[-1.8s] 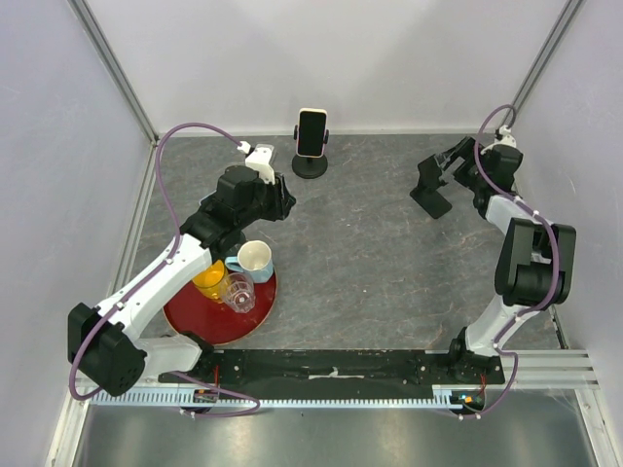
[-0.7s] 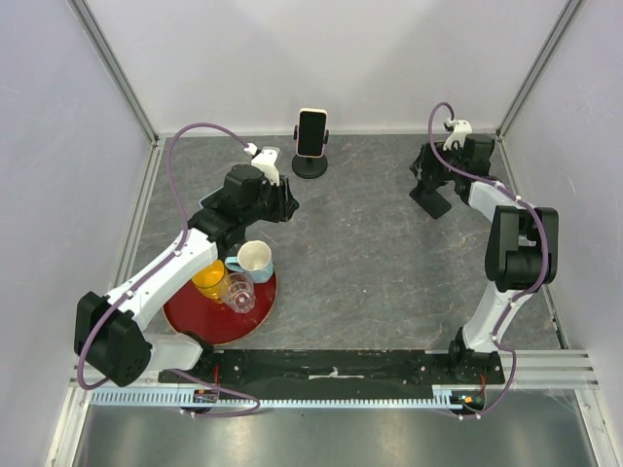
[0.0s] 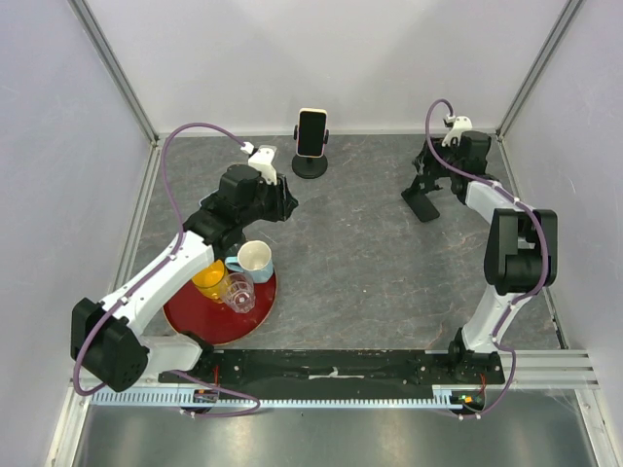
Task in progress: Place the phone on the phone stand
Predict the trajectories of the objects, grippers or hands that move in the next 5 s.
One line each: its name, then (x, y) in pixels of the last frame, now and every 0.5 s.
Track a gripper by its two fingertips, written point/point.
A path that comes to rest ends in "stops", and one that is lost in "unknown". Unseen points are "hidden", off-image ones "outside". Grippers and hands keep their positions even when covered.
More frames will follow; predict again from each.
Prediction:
black folding phone stand: (422, 190) (385, 182) (363, 171) (359, 160) stops
phone in light blue case: (225, 197) hidden hidden hidden (225, 197) (225, 197) (225, 197) (238, 198) (253, 198) stops
robot's left gripper: (287, 200)/(296, 201) (284, 196)/(294, 198) (281, 194)/(290, 196) (272, 188)/(281, 188) (252, 188)/(265, 185) (201, 183)/(214, 171) (201, 172)/(206, 168) (211, 208)/(215, 204) (238, 212)/(262, 200) (243, 199)/(265, 183) (263, 189)/(275, 175)
robot's right gripper: (415, 162)/(435, 161) (384, 159)/(407, 163) (362, 140)/(384, 146) (358, 128)/(379, 134) (354, 128)/(381, 134) (366, 129)/(396, 138) (361, 143)/(389, 149) (373, 139)/(402, 147) (387, 139)/(415, 148) stops

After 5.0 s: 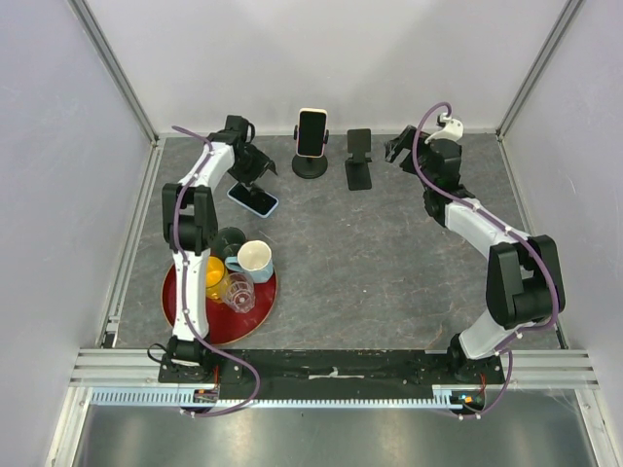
phone in light blue case: (253, 198) (252, 199) (246, 203) (241, 205) (241, 205) (241, 205) (241, 205) (240, 206) (238, 188) (243, 173) (249, 168)
robot's left gripper: (264, 189)/(276, 175) (268, 192)/(280, 177) (245, 191)/(269, 177) (220, 206)/(245, 192) (232, 219)/(252, 201) (235, 218)/(255, 200) (235, 221)/(254, 204) (239, 217)/(252, 205) (237, 204)/(252, 189) (238, 181)/(252, 163) (246, 181)/(257, 160)
robot's right gripper: (388, 143)/(414, 152) (395, 141)/(421, 151) (394, 142)/(420, 151) (392, 144)/(417, 153) (395, 144)/(420, 153) (396, 144)/(421, 154) (399, 145)/(423, 156) (402, 145)/(426, 156) (396, 145)/(420, 153) (323, 156)/(346, 151) (253, 183)/(274, 172)

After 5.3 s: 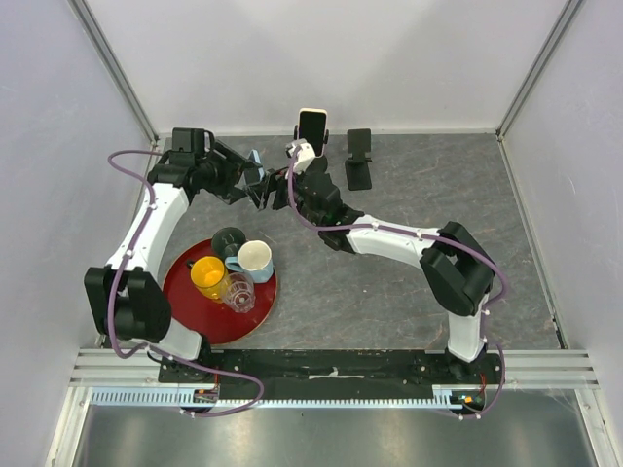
phone in light blue case: (254, 175) (264, 182) (291, 181) (319, 168) (330, 183) (342, 190) (329, 211) (330, 224) (330, 221) (324, 217) (304, 202)
robot's left gripper: (249, 189)/(259, 167) (262, 178)/(263, 174) (255, 182)/(265, 161) (252, 173)/(268, 163) (292, 175)/(308, 176) (307, 183)/(319, 187) (310, 188)/(321, 194) (327, 210)/(334, 216) (328, 218)/(333, 224) (330, 222)/(330, 222) (302, 200)/(303, 200)
robot's right gripper: (246, 187)/(268, 178) (265, 189)/(268, 189) (296, 186)/(299, 186) (319, 178)/(321, 177) (345, 188)/(346, 186) (351, 193)/(351, 191) (336, 212)/(336, 210) (341, 223)/(341, 221) (340, 221)/(340, 218) (344, 220)/(342, 209) (325, 167)/(342, 156)

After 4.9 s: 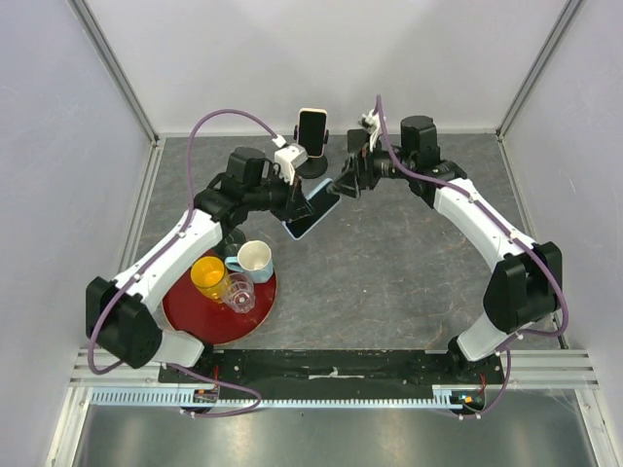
phone in light blue case: (311, 208) (283, 184) (278, 183) (275, 182) (275, 183) (280, 182) (303, 176) (336, 143) (358, 126) (362, 129) (361, 130)
robot's left gripper: (312, 209)/(312, 209) (281, 185)/(282, 186) (276, 184)/(277, 184) (274, 184)/(275, 184) (274, 184)/(275, 184) (276, 183)/(277, 184) (282, 180)/(298, 186) (263, 174)/(282, 178) (259, 171)/(281, 175) (264, 173)/(283, 176) (266, 174)/(285, 176)
robot's right gripper: (329, 189)/(342, 172) (295, 153)/(313, 156) (283, 153)/(304, 161) (271, 161)/(292, 169) (270, 161)/(289, 169) (271, 162)/(286, 168) (283, 163)/(304, 166) (340, 124)/(368, 123) (349, 109)/(376, 108) (354, 114)/(379, 112) (352, 116)/(377, 114)

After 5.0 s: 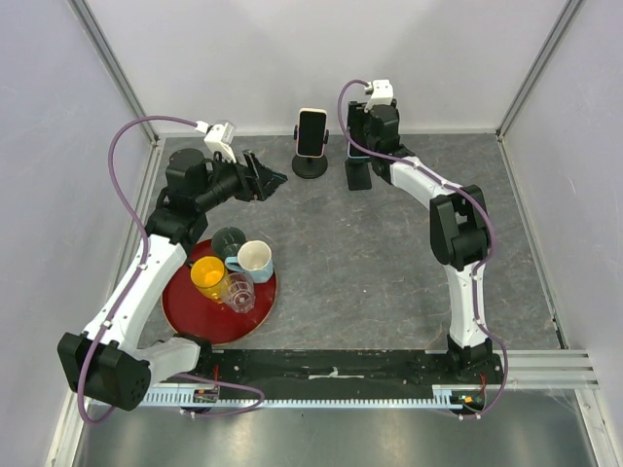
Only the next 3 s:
robot's right gripper: (351, 117)/(376, 115) (347, 121)/(372, 119) (348, 119)/(373, 116) (349, 121)/(374, 117) (350, 120)/(375, 117) (350, 115)/(381, 112) (383, 102)/(419, 106)

